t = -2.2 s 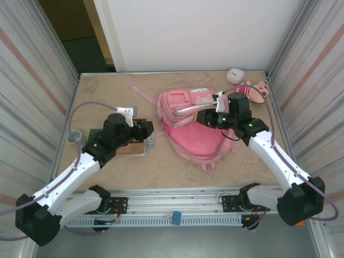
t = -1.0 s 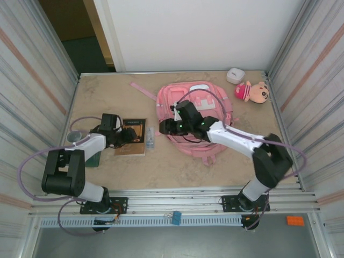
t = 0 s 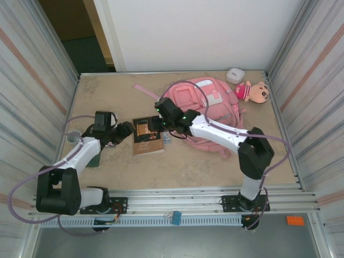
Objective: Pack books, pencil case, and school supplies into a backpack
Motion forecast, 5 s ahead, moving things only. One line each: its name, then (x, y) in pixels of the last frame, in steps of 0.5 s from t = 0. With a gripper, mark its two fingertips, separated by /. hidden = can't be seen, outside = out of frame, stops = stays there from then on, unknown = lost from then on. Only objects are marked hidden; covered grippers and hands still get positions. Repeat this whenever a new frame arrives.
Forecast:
black and brown book: (148, 135) (148, 135) (153, 135) (153, 136) (152, 136) (152, 136) (153, 136) (154, 137) stops
robot's left gripper: (128, 134)/(135, 128) (129, 143)/(136, 138) (141, 144)/(146, 140) (146, 134)/(151, 130) (141, 139)/(148, 134) (139, 145)/(145, 141) (141, 145)/(147, 141) (143, 147)/(148, 143) (144, 145)/(149, 140) (141, 147)/(147, 143) (144, 148)/(149, 144)
robot's right gripper: (151, 123)/(160, 123) (161, 139)/(165, 139) (163, 140)/(164, 140) (162, 140)/(162, 140) (161, 141)/(162, 141) (161, 141)/(161, 141) (161, 142)/(161, 142) (158, 145)/(158, 145) (157, 144)/(163, 143) (171, 143)/(179, 143) (170, 145)/(172, 145)

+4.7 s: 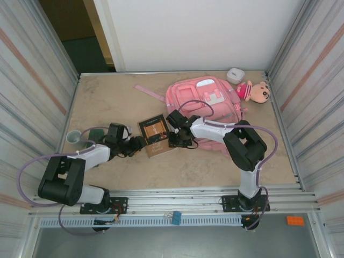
black and brown book: (157, 136) (155, 134) (152, 134) (148, 136) (158, 127) (173, 114) (186, 103) (186, 105) (184, 120) (180, 142) (179, 141)
robot's left gripper: (142, 148)/(147, 144) (144, 148)/(149, 143) (142, 142)/(147, 138) (143, 148)/(145, 147) (141, 132)/(143, 132) (161, 118)/(161, 119) (171, 121)/(170, 122) (170, 119)/(171, 121) (159, 125)/(164, 141) (162, 131)/(165, 154) (168, 147)/(168, 150)
robot's right gripper: (172, 145)/(177, 145) (170, 145)/(171, 145) (165, 150)/(166, 150) (161, 152)/(163, 152) (163, 132)/(172, 132) (193, 122)/(207, 118) (187, 123)/(192, 117) (189, 123)/(190, 120) (194, 133)/(196, 130) (199, 149)/(199, 147) (194, 143)/(197, 129)

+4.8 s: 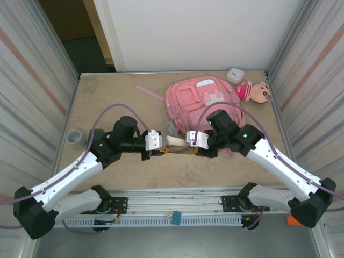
pink backpack: (204, 113) (204, 113) (204, 113) (204, 113) (204, 113) (200, 115) (190, 131) (188, 134) stops
black and brown book: (177, 145) (181, 134) (186, 126) (212, 114) (233, 111) (232, 119) (228, 118) (232, 119) (232, 121) (232, 123) (232, 125)
small clear plastic case: (173, 132) hidden (173, 132) (173, 132) (173, 132) (171, 134) (147, 141) hidden hidden hidden hidden
robot's left gripper: (169, 145)/(169, 149) (164, 138)/(165, 140) (168, 130)/(168, 133) (170, 105)/(179, 119) (190, 102)/(200, 116) (190, 113)/(197, 128) (166, 127)/(176, 142) (181, 133)/(186, 152) (189, 146)/(190, 164) (190, 150)/(190, 165) (189, 148)/(189, 148)
robot's right gripper: (194, 149)/(194, 144) (199, 137)/(206, 123) (197, 130)/(198, 127) (226, 112)/(227, 111) (240, 118)/(242, 119) (238, 124)/(240, 125) (234, 124)/(236, 124) (238, 125)/(240, 126) (237, 128)/(239, 128) (237, 129)/(239, 130) (237, 131)/(239, 132)

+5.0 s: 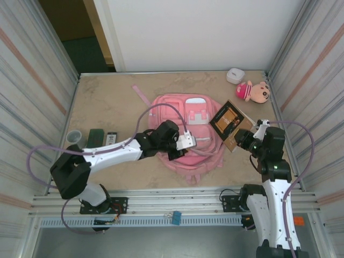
pink backpack: (188, 134) (189, 125) (190, 121) (191, 119) (192, 118) (193, 118) (192, 117) (192, 118) (189, 118) (187, 117) (186, 116)
black and brown book: (232, 125) (236, 131) (228, 134) (212, 135) (200, 132) (195, 122) (189, 117) (188, 118) (187, 118) hidden hidden
robot's left gripper: (189, 148)/(189, 148) (192, 116)/(192, 116) (197, 105)/(197, 105) (198, 105)/(198, 105) (198, 104)/(198, 104) (198, 103)/(198, 103) (196, 102)/(196, 102) (193, 104)/(193, 104) (189, 109)/(189, 109) (177, 124)/(186, 132) (144, 117)/(155, 119)
robot's right gripper: (237, 131)/(239, 132) (247, 130)/(249, 131) (239, 147)/(241, 149) (220, 146)/(221, 147) (204, 132)/(205, 134) (197, 121)/(198, 122) (189, 116)/(190, 120) (189, 121)/(192, 132) (200, 127)/(208, 136) (206, 126)/(221, 126) (178, 152)/(184, 136)

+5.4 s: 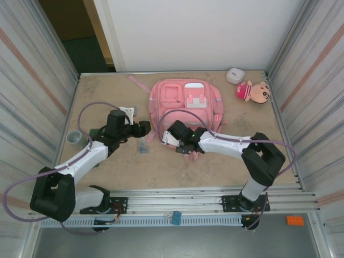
pink backpack: (186, 114) (193, 113) (195, 112) (190, 110) (184, 108) (174, 110) (172, 111) (171, 114) (172, 115) (176, 116) (178, 117)
robot's left gripper: (140, 123)/(150, 124) (146, 126)/(155, 128) (160, 128)/(167, 131) (167, 122)/(167, 123) (167, 128)/(168, 128) (171, 138)/(171, 138) (165, 137)/(165, 138) (165, 138)/(166, 139) (182, 142)/(185, 148) (164, 123)/(171, 138) (172, 127)/(174, 144)
robot's right gripper: (181, 141)/(181, 140) (199, 128)/(199, 127) (201, 124)/(201, 123) (202, 123)/(202, 123) (196, 120)/(196, 119) (187, 129)/(191, 123) (205, 134)/(217, 141) (198, 137)/(199, 139) (198, 135)/(199, 136) (210, 129)/(211, 129) (210, 126)/(211, 127)

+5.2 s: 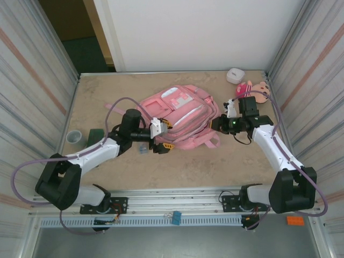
robot's left gripper: (173, 128)/(175, 146) (178, 135)/(179, 139) (175, 135)/(175, 135) (177, 132)/(177, 132) (178, 132)/(178, 132) (179, 130)/(179, 131) (179, 131)/(179, 131) (174, 129)/(176, 136) (176, 134)/(179, 151) (180, 131)/(184, 150) (182, 129)/(184, 145)
robot's right gripper: (210, 125)/(212, 126) (211, 123)/(213, 124) (206, 131)/(214, 128) (182, 143)/(190, 141) (180, 135)/(188, 135) (186, 133)/(188, 133) (189, 133)/(190, 133) (189, 137)/(189, 137) (191, 145)/(191, 145) stops

